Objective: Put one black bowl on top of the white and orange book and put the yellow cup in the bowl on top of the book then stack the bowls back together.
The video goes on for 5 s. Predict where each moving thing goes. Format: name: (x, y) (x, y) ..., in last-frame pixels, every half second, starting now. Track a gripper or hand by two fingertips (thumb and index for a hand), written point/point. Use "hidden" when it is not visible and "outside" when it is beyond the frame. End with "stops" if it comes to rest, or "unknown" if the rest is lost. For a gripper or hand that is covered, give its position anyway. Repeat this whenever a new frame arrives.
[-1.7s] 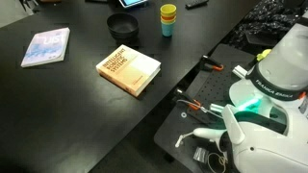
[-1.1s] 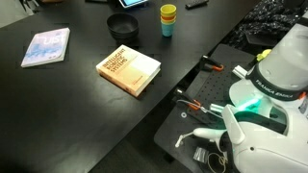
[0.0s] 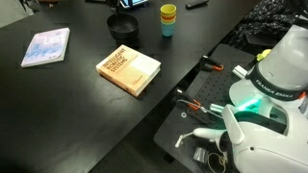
black bowl: (123, 25) (123, 25) (123, 25) (123, 25) (122, 25) (122, 25) (123, 21) (126, 15) (129, 8) (130, 23) (130, 49)
gripper: (130, 6)/(117, 15) (125, 3)/(114, 12) (134, 5)/(124, 13) (136, 11)/(128, 19) (133, 17)/(129, 21) (131, 17)/(131, 17) (133, 10)/(133, 11) outside outside (147, 9)/(147, 9) (143, 38)/(143, 38)

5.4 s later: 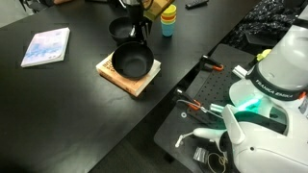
yellow cup: (168, 14) (168, 14) (168, 14) (168, 14) (168, 14) (168, 14) (169, 14) (169, 10) (162, 4) (154, 2) (152, 8)
stack of orange, yellow and blue cups: (168, 23) (168, 23) (168, 23) (168, 23) (168, 23) (168, 23) (169, 22) (169, 21) (165, 21) (158, 22) (152, 24)
gripper: (144, 46)/(144, 47) (146, 38)/(139, 45) (148, 4)/(137, 16) outside/(152, 6) (170, 2)/(156, 12) (170, 6)/(157, 15) (166, 10)/(160, 14) (164, 11)/(163, 11) outside outside (146, 2)/(145, 3)

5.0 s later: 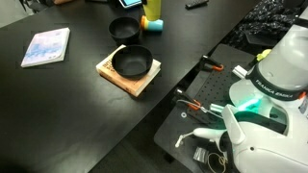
yellow cup: (152, 8) (148, 26) (140, 44) (134, 56) (132, 63) (133, 61) (134, 57) stops
human hand: outside outside outside outside (146, 20)/(158, 19) (149, 24)/(161, 25) outside outside outside outside outside
gripper: (146, 2)/(145, 3) (144, 21)/(143, 22) (135, 42)/(135, 43) (129, 57)/(128, 58) (129, 67)/(129, 68) (129, 60)/(127, 69) (131, 36)/(125, 54) (149, 23)/(140, 39) (167, 30)/(158, 44) (167, 37)/(153, 48) (172, 43)/(156, 54)

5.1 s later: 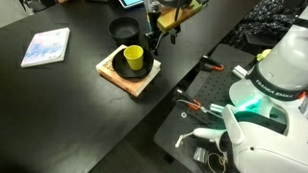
black bowl: (133, 63) (133, 63) (133, 63) (133, 64) (134, 66) (134, 66) (130, 60) (126, 54) (119, 52) (111, 46) (107, 36)
yellow cup: (134, 57) (134, 57) (134, 57) (134, 61) (133, 66) (132, 69) (128, 63) (122, 57) (113, 53) (104, 44) (99, 32)
gripper: (172, 44)/(156, 55) (166, 49)/(150, 61) (159, 54)/(143, 65) (156, 61)/(145, 68) (152, 64)/(151, 65) (150, 56)/(149, 57) (146, 46)/(145, 47) (140, 41)/(139, 42) (133, 40)/(132, 41) (128, 34)/(126, 35) (125, 27)/(124, 28)

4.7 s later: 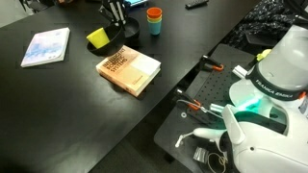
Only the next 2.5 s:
black bowl: (106, 41) (107, 31) (110, 22) (117, 16) (120, 21) (123, 25)
yellow cup: (98, 38) (99, 27) (104, 18) (111, 13) (114, 18) (117, 28)
gripper: (125, 31)/(123, 31) (125, 22)/(124, 23) (127, 15)/(125, 15) (134, 8)/(132, 8) (137, 15)/(136, 15) (137, 13)/(129, 15)

